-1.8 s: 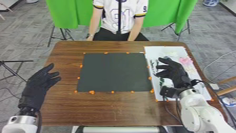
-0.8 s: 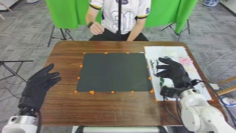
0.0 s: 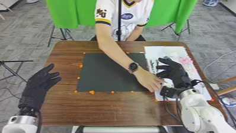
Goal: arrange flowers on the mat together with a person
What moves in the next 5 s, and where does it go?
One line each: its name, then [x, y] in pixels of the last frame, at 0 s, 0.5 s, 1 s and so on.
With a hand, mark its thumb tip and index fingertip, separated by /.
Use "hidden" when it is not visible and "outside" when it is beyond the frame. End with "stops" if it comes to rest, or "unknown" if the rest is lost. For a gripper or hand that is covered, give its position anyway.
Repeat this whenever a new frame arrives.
bright green leafy sprig: [162, 81] [153, 92] [116, 86] [94, 83] stops
right robot hand: [169, 59]/[159, 59] [169, 59]/[159, 59] [169, 59]/[159, 59] [169, 59]/[159, 59] [169, 59]/[159, 59] [173, 62]/[163, 62] [185, 67]/[174, 69] [196, 72]/[185, 75] [201, 81]/[190, 83] [198, 87]/[191, 89] [197, 89]/[192, 92]
person's hand with wristwatch: [162, 81]/[163, 85] [152, 83]/[152, 88] [116, 79]/[116, 83] [94, 77]/[94, 80] [91, 60]/[91, 64] [89, 35]/[87, 40] outside outside outside outside outside

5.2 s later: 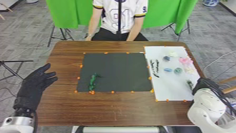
thin branching stem with buds: [194, 87] [191, 83] [173, 57] [119, 56] [111, 73] [107, 80] stops
left robot hand: [39, 72]/[50, 64] [39, 72]/[49, 64] [37, 71]/[48, 63] [41, 70]/[52, 62] [46, 67]/[56, 60] [49, 66]/[60, 58] [50, 66]/[61, 58] [49, 67]/[60, 60] [44, 68]/[55, 61] [35, 67]/[46, 60] [33, 68]/[43, 60]
right robot hand: [197, 91]/[193, 93] [198, 86]/[194, 86] [182, 61]/[176, 62] [129, 59]/[123, 59] [120, 74]/[116, 74] [115, 81]/[111, 80] [113, 81]/[109, 80] [114, 76]/[109, 71] [131, 60]/[122, 59] [163, 50]/[151, 52] [178, 55]/[163, 53]

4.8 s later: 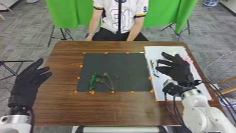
dark green forked sprig: [155, 68] [155, 68] [156, 69] [147, 72] [130, 78] [130, 81] stops
left robot hand: [31, 67]/[42, 59] [34, 69]/[45, 62] [35, 69]/[45, 62] [35, 69]/[45, 62] [35, 69]/[45, 62] [35, 70]/[46, 62] [36, 70]/[46, 62] [36, 70]/[46, 63] [37, 71]/[47, 63] [37, 71]/[48, 63] [36, 69]/[46, 61]
right robot hand: [178, 55]/[162, 54] [180, 55]/[164, 53] [179, 53]/[164, 52] [179, 52]/[163, 51] [178, 52]/[162, 51] [178, 53]/[162, 51] [177, 53]/[162, 52] [174, 54]/[162, 52] [171, 60]/[162, 58] [168, 67]/[162, 68] [166, 68]/[162, 68]
person's hand with wristwatch: outside [109, 31]/[109, 35] [140, 50]/[140, 54] [148, 66]/[149, 69] [132, 73]/[132, 76] [131, 75]/[132, 78] [122, 56]/[123, 61] [99, 35]/[96, 39] outside outside outside

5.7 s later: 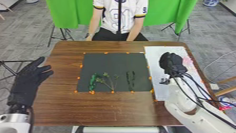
left robot hand: [33, 65]/[44, 58] [34, 56]/[45, 47] [48, 49]/[60, 40] [48, 49]/[60, 40] [48, 49]/[60, 40] [43, 53]/[54, 45] [37, 59]/[48, 50] [34, 63]/[45, 55] [35, 65]/[45, 56] [36, 66]/[46, 58] [37, 67]/[46, 59]
right robot hand: [163, 67]/[160, 65] [104, 61]/[101, 59] [75, 76]/[72, 74] [78, 79]/[75, 75] [81, 81]/[77, 77] [87, 65]/[79, 65] [101, 46]/[90, 51] [143, 39]/[133, 39] [147, 43]/[138, 43] [152, 47]/[142, 47] [156, 51]/[146, 51]

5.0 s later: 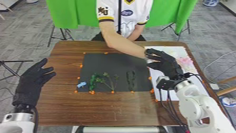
cream white flower: [190, 70] [190, 70] [190, 70] [190, 70] [190, 70] hidden hidden [190, 70] [189, 68] [169, 53] [119, 49]
left robot hand: [37, 67]/[46, 59] [37, 66]/[47, 57] [38, 64]/[48, 56] [38, 64]/[48, 55] [38, 65]/[48, 56] [38, 65]/[48, 56] [38, 65]/[48, 56] [37, 64]/[48, 56] [37, 64]/[48, 56] [29, 65]/[39, 56] [28, 65]/[38, 56]
right robot hand: [156, 51]/[146, 51] [160, 52]/[150, 50] [163, 52]/[152, 50] [163, 52]/[152, 50] [167, 53]/[156, 52] [177, 56]/[168, 57] [188, 64]/[180, 65] [190, 71]/[186, 72] [192, 69]/[188, 71] [174, 56]/[170, 57] [125, 50]/[122, 51]
person's hand with wristwatch: [174, 65]/[177, 69] [136, 59]/[136, 63] [98, 64]/[98, 68] [97, 51]/[93, 56] [96, 27]/[92, 34] outside outside outside outside outside outside

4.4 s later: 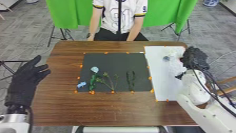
cream white flower: [181, 55] [123, 46] [102, 62] [95, 72] [97, 77] [97, 78] [99, 78] stops
left robot hand: [29, 65]/[40, 56] [27, 66]/[37, 57] [30, 63]/[40, 54] [32, 62]/[43, 53] [34, 63]/[45, 54] [35, 63]/[45, 55] [33, 65]/[43, 56] [27, 69]/[38, 60] [26, 70]/[37, 60] [28, 70]/[39, 61] [30, 70]/[40, 61]
right robot hand: [185, 58]/[181, 59] [130, 47]/[126, 48] [108, 62]/[105, 61] [100, 72]/[96, 69] [101, 75]/[96, 71] [101, 75]/[95, 68] [112, 64]/[105, 59] [136, 40]/[129, 40] [165, 50]/[155, 48] [175, 54]/[164, 51] [176, 54]/[165, 51]
person's hand with wristwatch: outside outside outside outside outside outside outside outside outside [106, 30]/[104, 34] [147, 47]/[146, 51]

